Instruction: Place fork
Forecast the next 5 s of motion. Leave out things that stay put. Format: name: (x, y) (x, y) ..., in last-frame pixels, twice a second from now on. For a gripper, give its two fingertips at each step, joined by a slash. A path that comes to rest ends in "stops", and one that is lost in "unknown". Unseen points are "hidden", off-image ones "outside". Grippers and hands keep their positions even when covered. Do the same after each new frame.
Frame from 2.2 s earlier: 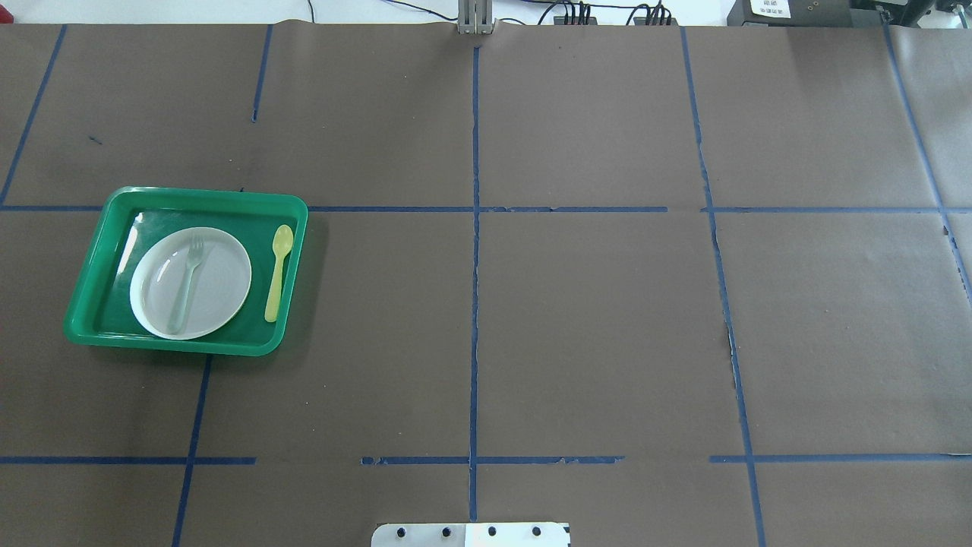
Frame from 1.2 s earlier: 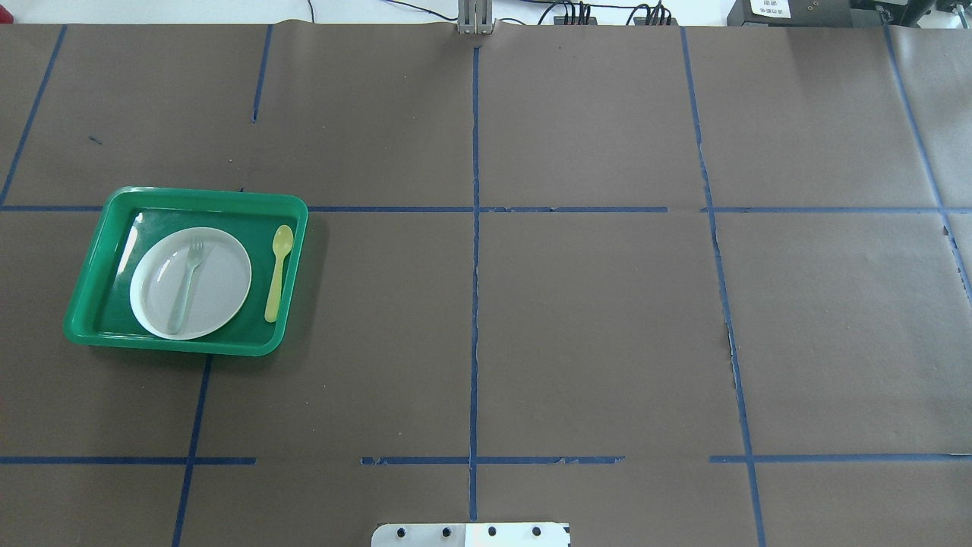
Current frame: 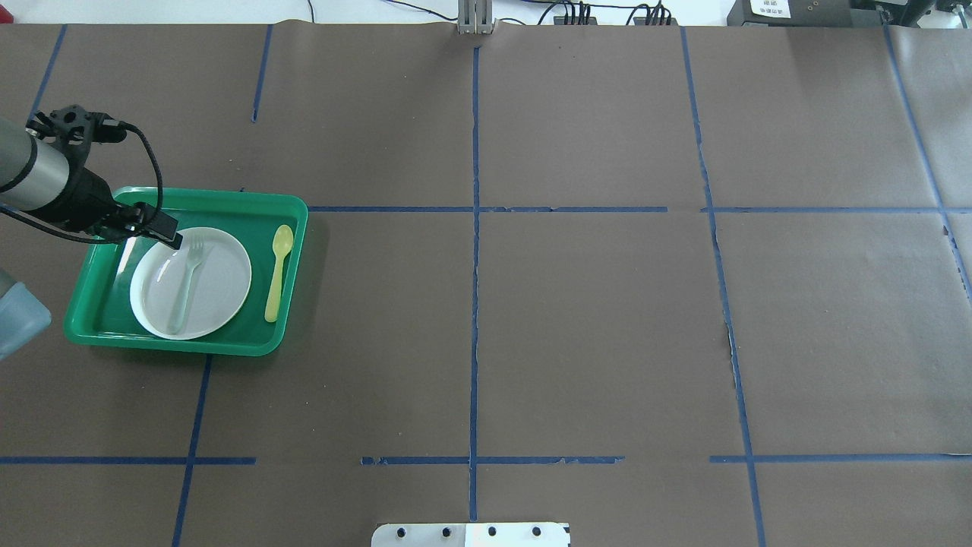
pale green plastic fork: (187, 283) (187, 283) (187, 283) (187, 283) (188, 282) (190, 280) (187, 279) (160, 274) (133, 270) (120, 267) (122, 267)
robot's left gripper: (122, 238)/(177, 244) (149, 257)/(204, 261) (154, 270)/(208, 272) (156, 276)/(210, 279) (164, 279)/(210, 282) (174, 281)/(205, 283) (186, 281)/(195, 282) (161, 278)/(171, 278) (122, 270)/(131, 271) (109, 268)/(119, 270) (98, 265)/(116, 268)

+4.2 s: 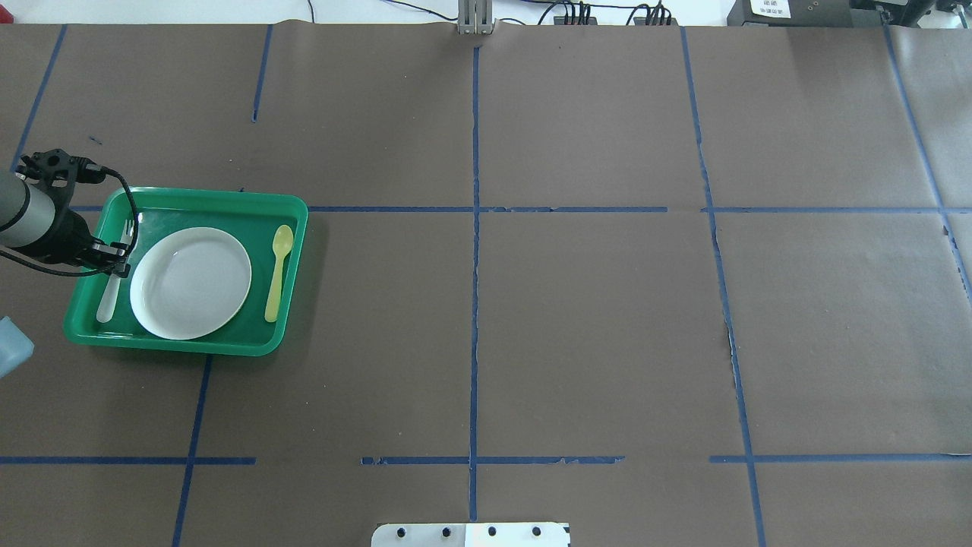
robot's left gripper: (114, 269)/(123, 270) (105, 266)/(115, 268) (87, 261)/(122, 267) (26, 207)/(83, 222) outside outside outside outside outside outside outside

